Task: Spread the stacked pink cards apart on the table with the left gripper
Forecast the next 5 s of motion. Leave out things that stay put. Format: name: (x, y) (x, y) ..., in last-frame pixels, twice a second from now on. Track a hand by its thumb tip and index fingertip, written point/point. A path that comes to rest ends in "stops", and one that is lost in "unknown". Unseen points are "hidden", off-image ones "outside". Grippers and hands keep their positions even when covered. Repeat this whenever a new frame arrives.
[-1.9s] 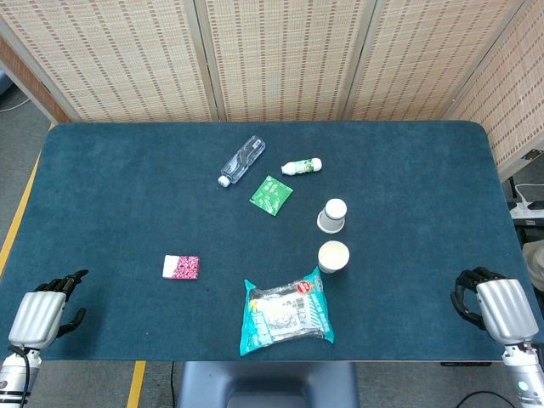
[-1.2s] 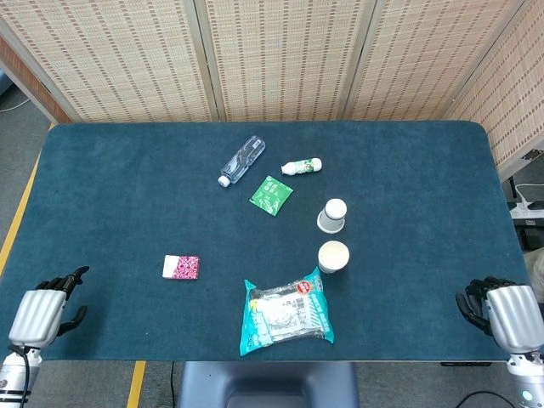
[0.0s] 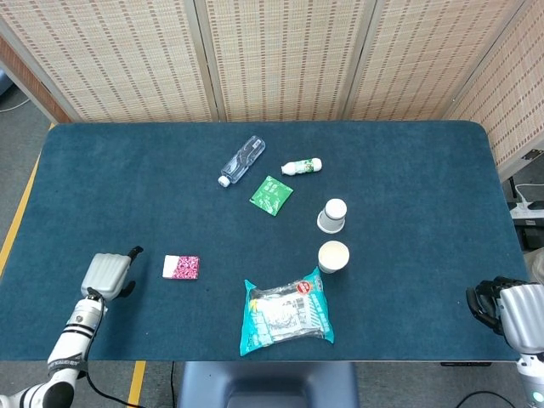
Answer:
pink patterned card: (181, 267) (181, 267) (181, 267) (181, 267) (181, 267) (181, 267) (180, 267) (177, 267) (163, 266) (131, 261) (124, 260)
left robot hand: (133, 282)/(142, 249) (157, 285)/(159, 250) (174, 287)/(173, 250) (181, 284)/(181, 250) (182, 282)/(179, 251) (181, 281)/(179, 252) (179, 281)/(178, 253) (175, 280)/(174, 253) (161, 279)/(160, 251) (128, 275)/(128, 247) (120, 275)/(119, 244)

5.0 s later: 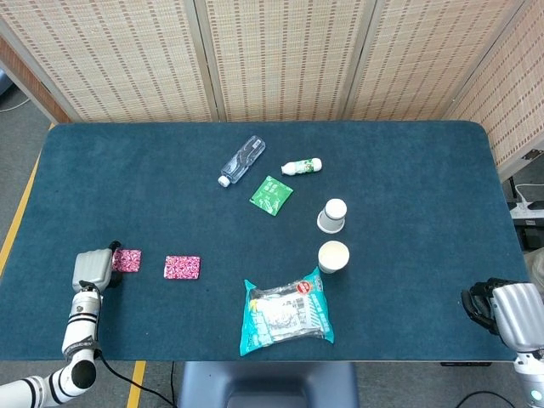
pink patterned card: (182, 267) (182, 267) (182, 267) (182, 267) (182, 268) (183, 269) (173, 270) (149, 275) (128, 283) (124, 288) (125, 288)
left robot hand: (120, 275)/(119, 244) (128, 283)/(128, 241) (160, 284)/(162, 248) (178, 283)/(179, 252) (180, 282)/(180, 254) (180, 282)/(180, 255) (169, 283)/(169, 256) (144, 290)/(144, 261) (123, 297)/(122, 269) (120, 302)/(117, 274) (120, 303)/(117, 270)

